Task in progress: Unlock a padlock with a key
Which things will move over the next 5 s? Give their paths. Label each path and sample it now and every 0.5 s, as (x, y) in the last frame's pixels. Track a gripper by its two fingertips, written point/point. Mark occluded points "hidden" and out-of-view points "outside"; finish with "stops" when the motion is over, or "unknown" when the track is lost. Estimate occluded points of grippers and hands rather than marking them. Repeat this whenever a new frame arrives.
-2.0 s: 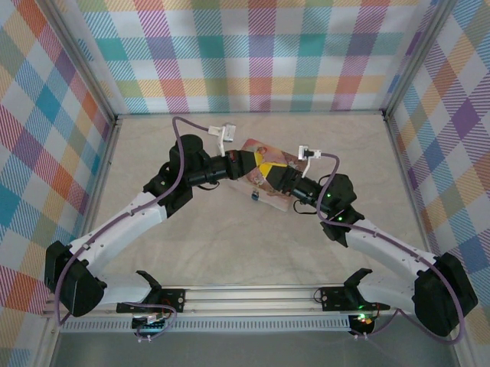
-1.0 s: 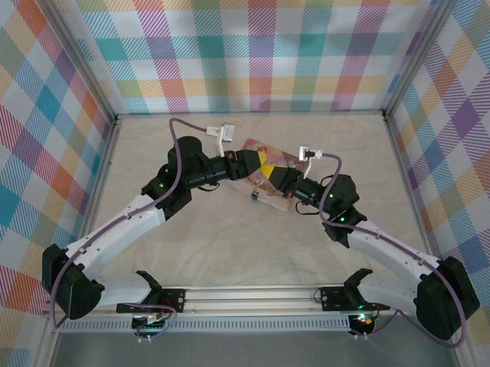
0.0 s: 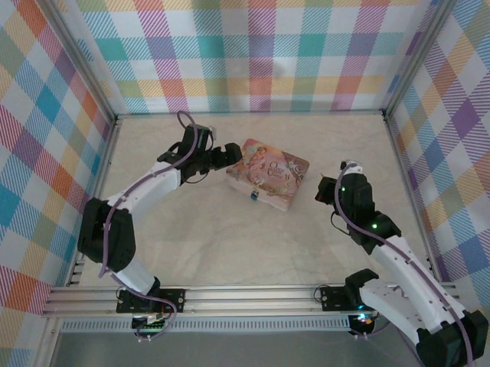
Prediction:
pink illustrated tin box: (267, 174) (268, 175) (270, 178) (264, 181) (254, 184) (253, 185) (253, 185) (253, 184) (252, 181) (250, 179) (247, 176)
small blue padlock: (255, 196) (256, 196) (263, 201) (259, 205) (253, 209) (253, 209) (253, 209) (253, 209) (252, 207) (250, 204) (250, 200)
robot's left gripper: (214, 160)/(237, 154) (229, 156)/(248, 150) (235, 168)/(253, 161) (232, 177)/(250, 170) (217, 185)/(237, 178) (209, 190)/(232, 186) (220, 213)/(240, 215) (236, 214)/(256, 220) (247, 208)/(266, 216) (250, 204)/(268, 213) (243, 200)/(263, 207)
robot's right gripper: (327, 177)/(327, 177) (336, 176)/(336, 177) (328, 165)/(328, 165) (315, 158)/(315, 158) (297, 156)/(297, 156) (298, 161)/(298, 161) (300, 165)/(300, 165) (297, 175)/(297, 175) (294, 177)/(294, 177) (292, 178)/(292, 178) (289, 178)/(290, 178)

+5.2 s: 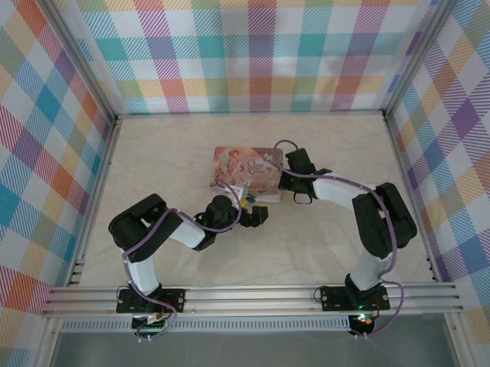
small blue padlock: (250, 199) (249, 194) (247, 194) (245, 194) (243, 193) stops
robot's left gripper: (247, 198)/(266, 206) (247, 195)/(261, 200) (249, 197)/(262, 201) (250, 195)/(264, 199) (241, 196)/(252, 197) (245, 195)/(253, 196) (246, 195)/(253, 196) (245, 194)/(250, 195) (239, 196)/(243, 196) stops

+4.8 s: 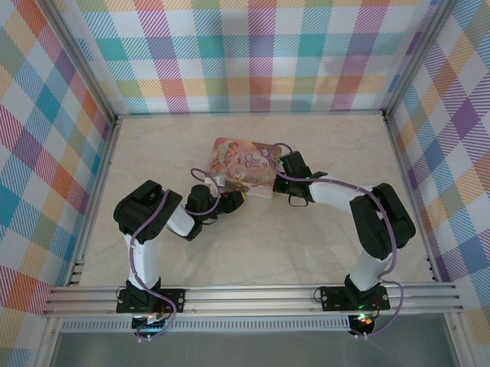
small blue padlock: (242, 190) (242, 190) (239, 189) (241, 186) (245, 186) (248, 180) stops
small silver key: hidden hidden hidden hidden hidden hidden (291, 171) (283, 172) (270, 184) (260, 188) (256, 186)
robot's left gripper: (240, 194)/(244, 194) (241, 193)/(243, 193) (240, 194)/(241, 193) (243, 192)/(244, 192) (245, 194)/(246, 193) (249, 185)/(249, 184) stops
robot's right gripper: (282, 180)/(282, 180) (282, 180)/(282, 180) (279, 172)/(279, 172) (281, 166)/(281, 166) (297, 168)/(297, 168) (302, 174)/(302, 174) (295, 170)/(295, 170) (290, 172)/(290, 172) (278, 184)/(278, 184) (265, 189)/(265, 189) (259, 186)/(259, 186)

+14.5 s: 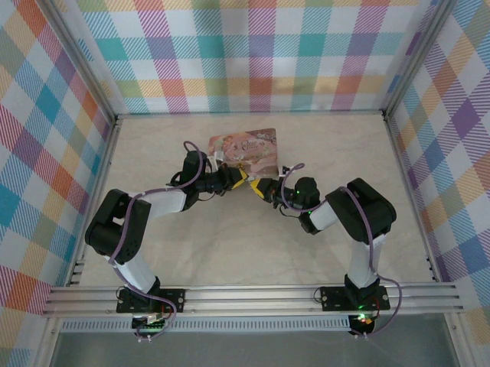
robot's right gripper: (253, 181)/(253, 181) (253, 180)/(253, 180) (253, 179)/(253, 179) (248, 193)/(248, 193) (253, 186)/(253, 186) (257, 184)/(257, 184) (257, 183)/(257, 183) (256, 182)/(256, 182) (255, 179)/(255, 179) (251, 173)/(251, 173) (248, 172)/(248, 174)

